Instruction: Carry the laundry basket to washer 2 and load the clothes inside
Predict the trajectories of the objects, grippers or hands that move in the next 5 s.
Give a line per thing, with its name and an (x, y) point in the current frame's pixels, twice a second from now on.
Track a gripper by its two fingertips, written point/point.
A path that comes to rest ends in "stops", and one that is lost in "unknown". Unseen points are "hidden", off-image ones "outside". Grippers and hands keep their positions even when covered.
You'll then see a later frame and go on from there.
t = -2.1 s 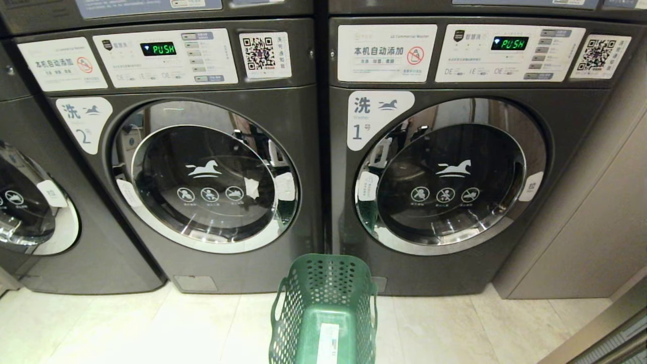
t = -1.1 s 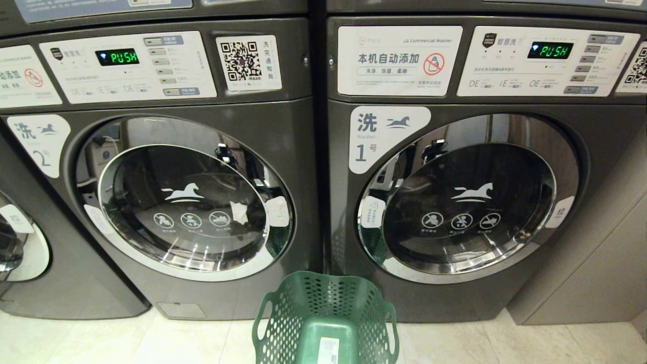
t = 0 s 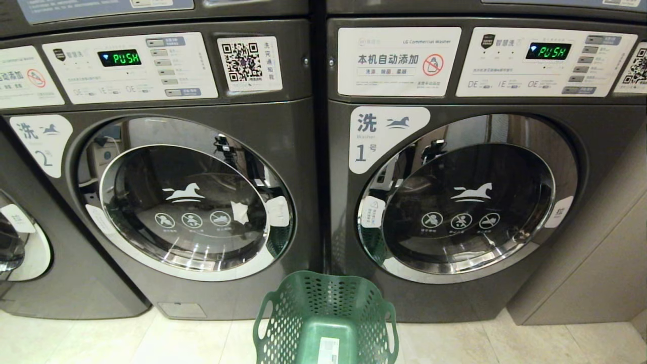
robot's left gripper: outside (24, 186)/(26, 187) (138, 70)/(140, 70) (142, 67)/(144, 67) (153, 70)/(154, 70) (160, 71)/(161, 71) (157, 75)/(159, 75) (158, 72)/(160, 72) (163, 73)/(165, 73) (166, 72)/(168, 72) (155, 75)/(157, 75)

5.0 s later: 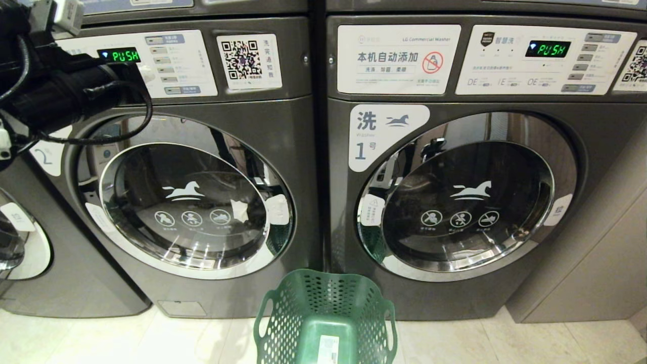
robot's left gripper: (155, 75)/(157, 75) (155, 73)/(157, 73) (161, 68)/(162, 68) (169, 74)/(170, 74) (172, 67)/(174, 67) (171, 89)/(173, 89) (169, 89)/(171, 89) (172, 88)/(174, 88) (175, 88)/(177, 88) (179, 90)/(180, 90) (179, 94)/(181, 94)

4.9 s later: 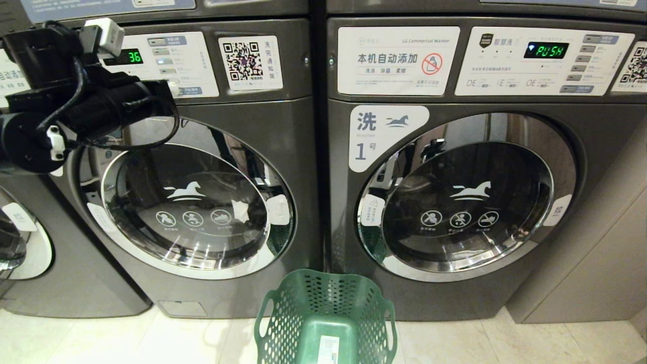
robot's left gripper: (180, 93)/(182, 94) (168, 97)/(170, 97) (170, 94)/(172, 94) (176, 94)/(177, 94) (179, 94)/(180, 94) (181, 95)/(182, 95) (171, 96)/(173, 96) (162, 106)/(164, 106) (94, 256)/(96, 257) outside outside

